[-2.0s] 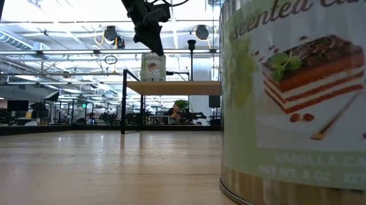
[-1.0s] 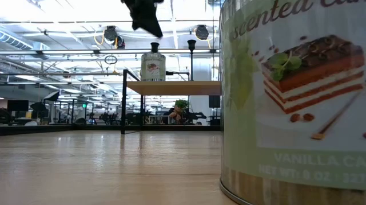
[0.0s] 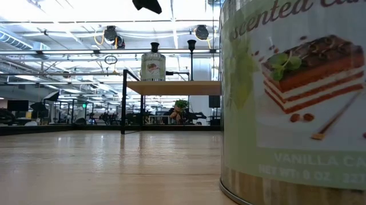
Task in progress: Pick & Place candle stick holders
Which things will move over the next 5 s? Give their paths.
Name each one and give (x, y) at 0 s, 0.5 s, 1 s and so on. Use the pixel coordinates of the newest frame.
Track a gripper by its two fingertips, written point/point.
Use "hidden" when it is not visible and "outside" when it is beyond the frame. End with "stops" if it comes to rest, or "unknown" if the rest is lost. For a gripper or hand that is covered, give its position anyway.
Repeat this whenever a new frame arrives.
robot's left gripper: (160, 12)/(160, 11) (161, 16)/(160, 15) (161, 16)/(160, 15) (161, 16)/(160, 15) (161, 16)/(160, 15) (161, 16)/(160, 15) (161, 16)/(160, 15) (161, 15)/(160, 14) (161, 15)/(160, 14) (162, 16)/(161, 15) (161, 22)/(160, 21)
robot's right gripper: (281, 97)/(288, 102) (282, 102)/(286, 105) (298, 106)/(298, 106) (345, 92)/(341, 97) (317, 101)/(313, 106) (319, 104)/(318, 104) (304, 36)/(303, 36) (245, 23)/(245, 23) (250, 41)/(250, 41) (254, 62)/(254, 62) (251, 63)/(249, 64)

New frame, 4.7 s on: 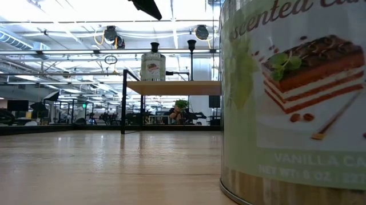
scented candle tin with green label: (326, 97) (326, 97) (326, 97) (326, 97) (326, 97) (326, 97) (326, 97) (315, 98) (294, 99) (288, 99) (285, 99)
robot's left gripper: (161, 19)/(161, 18) (160, 23)/(160, 23) (160, 25)/(160, 24) (164, 17)/(163, 15) (208, 18)/(207, 13) (236, 30)/(235, 24) outside (278, 31)/(282, 21) (269, 34)/(273, 25) (265, 38)/(267, 31) (259, 38)/(261, 31)
robot's right gripper: (252, 64)/(251, 64) (250, 63)/(247, 63) (255, 56)/(252, 56) (261, 17)/(257, 20) (277, 26)/(270, 32) (275, 37)/(269, 41) (281, 37)/(276, 41) (291, 38)/(285, 42) (296, 33)/(289, 37) stops

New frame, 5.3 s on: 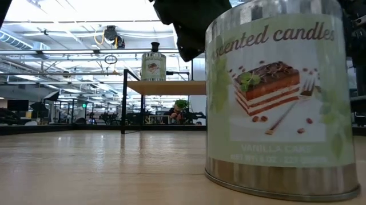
scented candle tin with green label: (279, 99) (255, 72) (231, 45) (210, 26) (201, 61) (199, 63) (197, 64) stops
robot's left gripper: (239, 57)/(240, 52) (239, 82)/(240, 79) (228, 56)/(228, 56) (201, 24)/(201, 24) (195, 55)/(195, 55) (193, 57)/(193, 57) (191, 58)/(191, 58) (188, 35)/(188, 35) outside (103, 25)/(103, 25) (96, 47)/(96, 47)
robot's right gripper: (297, 34)/(290, 38) (297, 34)/(290, 38) (296, 33)/(289, 37) (296, 33)/(289, 37) (297, 39)/(290, 43) (297, 40)/(291, 44) (297, 40)/(291, 44) (297, 35)/(290, 39) (291, 32)/(287, 36) (288, 44)/(284, 47) (285, 47)/(281, 50)

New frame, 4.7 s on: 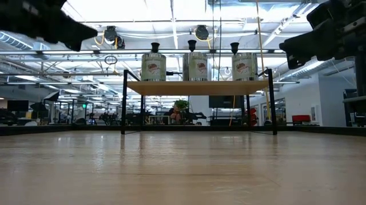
robot's left gripper: (97, 31)/(97, 31) (95, 48)/(94, 48) (93, 55)/(93, 55) (97, 70)/(97, 70) (97, 70)/(97, 69) (92, 65)/(91, 65) (84, 60)/(82, 59) stops
robot's right gripper: (287, 45)/(283, 48) (285, 47)/(281, 50) (287, 57)/(283, 59) stops

